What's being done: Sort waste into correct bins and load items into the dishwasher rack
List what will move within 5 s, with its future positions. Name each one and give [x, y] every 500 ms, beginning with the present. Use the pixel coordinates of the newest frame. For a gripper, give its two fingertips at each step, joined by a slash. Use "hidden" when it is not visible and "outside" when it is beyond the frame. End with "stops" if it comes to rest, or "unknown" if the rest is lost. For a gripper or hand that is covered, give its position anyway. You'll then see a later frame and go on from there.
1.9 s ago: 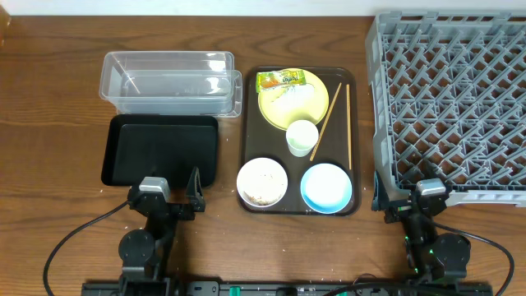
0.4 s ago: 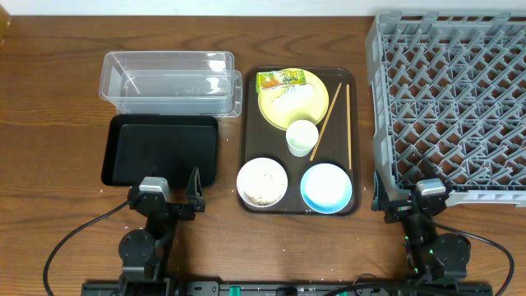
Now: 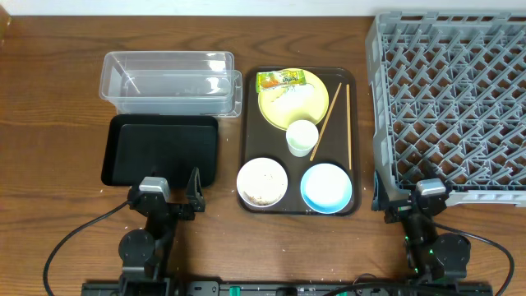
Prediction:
yellow-green snack wrapper: [280, 79] [280, 79] [280, 79] [280, 79] [280, 79] [280, 79] [280, 79] hidden hidden [275, 85] [240, 82]
crumpled white tissue: [293, 97] [293, 97] [293, 97] [293, 97] [293, 97] [293, 97] [293, 97] [295, 96] [294, 94] [292, 91] [257, 91]
robot's left gripper: [158, 161]/[199, 167] [158, 161]/[199, 167] [158, 161]/[199, 167] [170, 160]/[209, 170] [175, 107]/[216, 120] [240, 50]/[272, 74] [296, 50]/[314, 81] [295, 69]/[310, 96] [294, 78]/[304, 94] [299, 90]/[299, 90] [250, 38]/[251, 38]
robot's right gripper: [377, 172]/[422, 165] [377, 172]/[422, 165] [377, 172]/[422, 165] [379, 170]/[424, 162] [388, 154]/[437, 145] [385, 122]/[431, 115] [382, 125]/[427, 118] [381, 132]/[426, 126] stops

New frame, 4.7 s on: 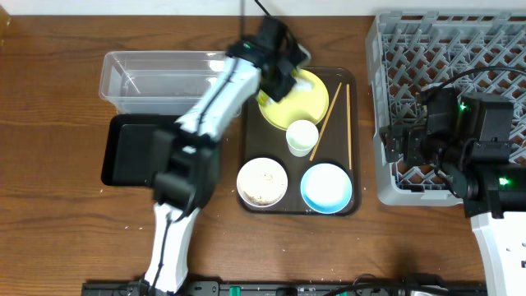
yellow-green snack wrapper: [275, 85] [217, 80] [173, 77] stops
crumpled white tissue: [291, 90] [234, 91] [191, 93] [184, 98] [184, 98] hidden [184, 98] [184, 98] hidden hidden hidden
white cup: [302, 137] [302, 137] [302, 137] [302, 137] [302, 137] [302, 137] [302, 138] [304, 134] [304, 103] [311, 95] [321, 100]
robot's left gripper: [292, 74]/[292, 75] [218, 48]/[219, 49] [179, 50]/[204, 71] [176, 35]/[211, 55] [218, 56]/[244, 73] [277, 107]/[295, 112] [296, 130]/[303, 131] [301, 127]/[301, 127] [297, 99]/[297, 99] [307, 96]/[307, 96] [308, 96]/[309, 94]
robot's right gripper: [381, 131]/[426, 124] [381, 130]/[426, 123] [382, 129]/[426, 122] [370, 131]/[412, 123] [367, 135]/[407, 126] [368, 137]/[405, 129] [368, 138]/[405, 130] [363, 133]/[399, 126] [336, 113]/[356, 95] [316, 109]/[325, 86] [316, 106]/[322, 90]

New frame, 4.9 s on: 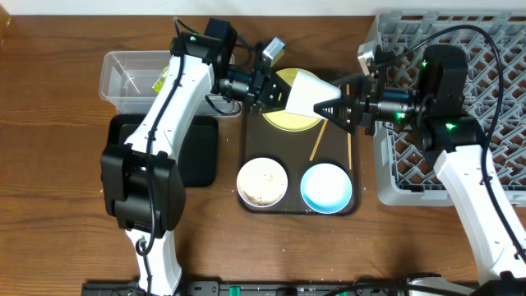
white cup: [311, 95] [358, 121] [405, 148] [435, 167] [431, 168] [427, 169] stops
pinkish-white bowl: [262, 183] [262, 183] [262, 183] [262, 183] [262, 183] [262, 183] [262, 183] [262, 183] [261, 180] [257, 167] [253, 164]
rice food scraps: [262, 186] [262, 186] [262, 186] [262, 186] [262, 186] [262, 186] [262, 186] [262, 186] [261, 183] [257, 171] [253, 168]
robot's left gripper: [307, 96]/[308, 96] [299, 90]/[300, 86] [268, 92]/[276, 90] [229, 80]/[245, 85] [222, 80]/[239, 85] [225, 81]/[242, 87] [275, 128]/[290, 135] [289, 153]/[299, 157] [286, 165]/[298, 167] [292, 168]/[294, 168] [292, 168]/[293, 168]
robot's right gripper: [316, 106]/[322, 90] [335, 96]/[343, 85] [415, 129]/[434, 137] [433, 161]/[456, 171] [423, 158]/[445, 167] [406, 151]/[447, 165] [418, 109]/[461, 123] [408, 111]/[451, 123] stops

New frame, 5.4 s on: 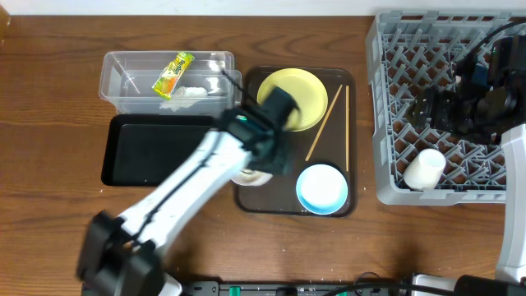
pinkish-white bowl: [250, 161] [221, 149] [192, 138] [176, 129] [171, 126] [172, 124] [195, 127] [219, 129] [248, 140] [274, 158] [279, 159]
rice food scraps: [250, 165] [218, 160] [186, 155] [163, 163] stops
robot's left gripper: [284, 157]/[285, 157] [203, 115]/[204, 115] [174, 109]/[174, 109] [158, 107]/[158, 107] [149, 103]/[149, 103] [146, 104]/[146, 104] [139, 103]/[139, 103] [144, 103]/[143, 103] [267, 133]/[268, 133] [305, 161]/[306, 162] [276, 145]/[294, 151]
robot's right gripper: [407, 113]/[450, 125] [407, 113]/[450, 125] [407, 114]/[450, 125] [407, 114]/[450, 125] [407, 115]/[450, 127] [406, 115]/[449, 127] [406, 116]/[449, 127] [406, 118]/[449, 128] [406, 118]/[449, 128] [406, 118]/[449, 128] [376, 96]/[413, 100]

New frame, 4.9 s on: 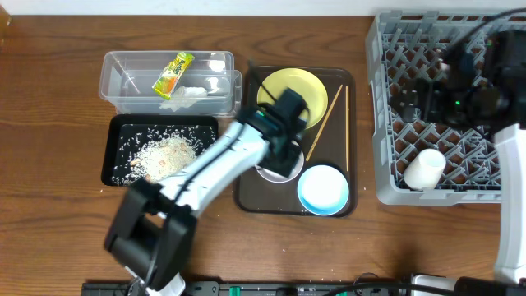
pinkish-white bowl: [279, 159] [279, 159] [276, 154] [298, 132] hidden [445, 12] [417, 18] [416, 20] [410, 36] [405, 49] [402, 56]
robot's left gripper: [290, 157]/[304, 164] [196, 101]/[226, 101] [185, 102]/[216, 100] [181, 102]/[218, 100] stops
robot's right gripper: [391, 101]/[428, 108] [300, 104]/[331, 101] [291, 146]/[299, 144] [306, 147]/[306, 147] [470, 56]/[470, 56] [475, 15]/[475, 15] [423, 27]/[423, 27] [430, 20]/[430, 20] [425, 41]/[427, 40] [381, 44]/[405, 40] [335, 83]/[368, 70]

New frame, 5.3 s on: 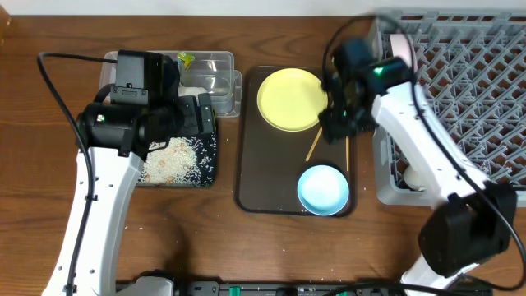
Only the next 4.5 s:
blue bowl: [323, 190] [323, 188] [341, 165] [432, 62] [477, 59] [445, 71] [429, 81] [429, 87] [411, 100] hidden
robot's right gripper: [327, 135]/[351, 127] [337, 181]/[349, 177] [344, 177]/[344, 177] [473, 78]/[473, 78] [485, 75]/[485, 75] [455, 74]/[455, 74] [440, 81]/[440, 81] [443, 86]/[443, 86] [403, 98]/[422, 89] [366, 89]/[402, 79]

